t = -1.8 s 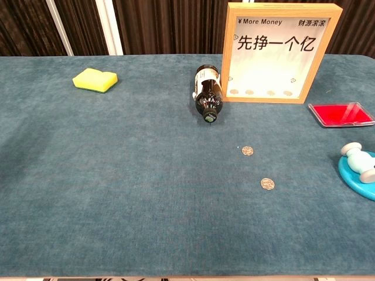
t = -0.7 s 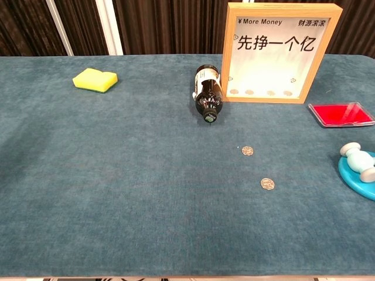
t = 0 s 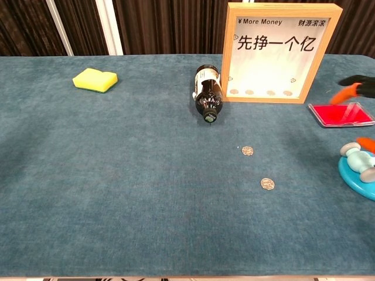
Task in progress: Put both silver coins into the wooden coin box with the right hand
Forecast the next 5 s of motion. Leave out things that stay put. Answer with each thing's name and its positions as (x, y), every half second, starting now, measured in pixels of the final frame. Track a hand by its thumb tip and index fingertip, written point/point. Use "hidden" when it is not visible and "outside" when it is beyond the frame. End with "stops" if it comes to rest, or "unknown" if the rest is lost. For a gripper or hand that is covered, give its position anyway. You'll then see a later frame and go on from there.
right robot hand with orange fingertips: (357, 140)/(331, 103) (313, 148)/(292, 118) (280, 155)/(263, 130) (265, 159)/(250, 138) (259, 162)/(245, 144) (257, 163)/(243, 146) (256, 162)/(242, 146) (255, 161)/(242, 145) (255, 163)/(242, 147) stops

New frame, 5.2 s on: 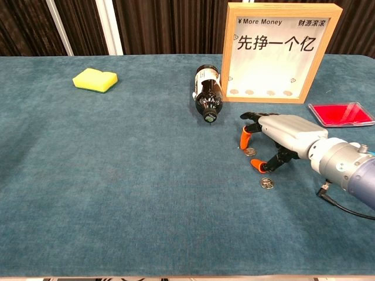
silver coin: (250, 152) (250, 151) (253, 150) (258, 150) (262, 150) (267, 152) (269, 150) (270, 151) (273, 150) stops
right robot hand with orange fingertips: (251, 161)/(243, 149) (249, 156)/(244, 149) (249, 154)/(246, 149) (254, 151)/(252, 148) (257, 150)/(255, 147) (262, 153)/(260, 150) (264, 152)/(262, 149) (266, 153)/(259, 147) (270, 152)/(264, 145) (275, 151)/(270, 145) (276, 150)/(274, 147)

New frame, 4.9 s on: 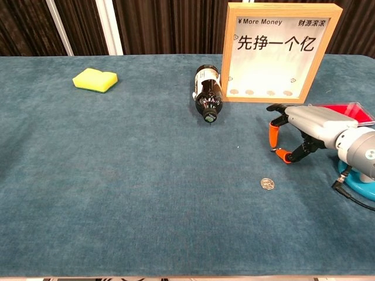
silver coin: (276, 149) (275, 149) (274, 147) (275, 147) (280, 118) (296, 60) hidden hidden hidden hidden hidden
right robot hand with orange fingertips: (276, 150)/(274, 147) (275, 149)/(274, 147) (274, 148)/(274, 145) (274, 148)/(274, 145) (280, 118)/(281, 115) (298, 60)/(299, 56) outside outside outside outside outside

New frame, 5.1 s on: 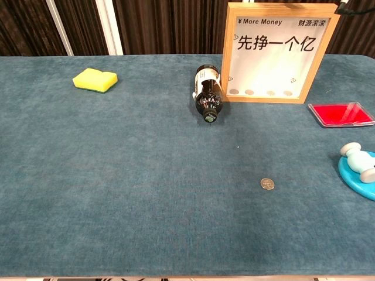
silver coin: hidden (287, 0) (288, 0) (290, 0) (292, 1) (292, 1) (292, 1) (293, 2) (294, 3) (292, 21) (273, 92)

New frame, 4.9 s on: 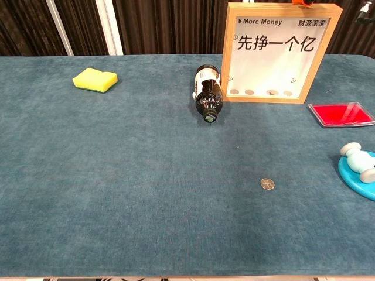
right robot hand with orange fingertips: (294, 1)/(296, 0) outside (350, 54)/(332, 31) (323, 124)/(304, 99) (295, 171)/(277, 149) (283, 184)/(267, 167) (282, 187)/(267, 171) (280, 189)/(268, 177) (281, 192)/(269, 180) (278, 193)/(266, 181) (277, 191)/(265, 180)

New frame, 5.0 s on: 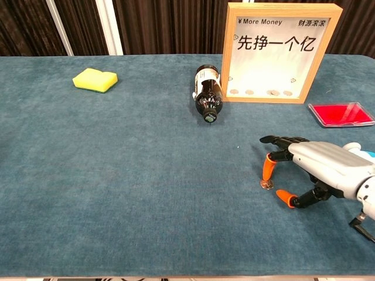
silver coin: (267, 184) (267, 184) (267, 182) (267, 182) (265, 181) (266, 178) (265, 178) (265, 177) (263, 175) stops
right robot hand with orange fingertips: (277, 191)/(265, 180) (273, 191)/(261, 179) (273, 191)/(262, 180) (272, 186)/(263, 177) (270, 186)/(261, 176) (269, 181)/(262, 174) (266, 179)/(259, 172) (264, 178)/(260, 174) (263, 176)/(261, 174) (262, 173)/(261, 171) (263, 174)/(262, 171)

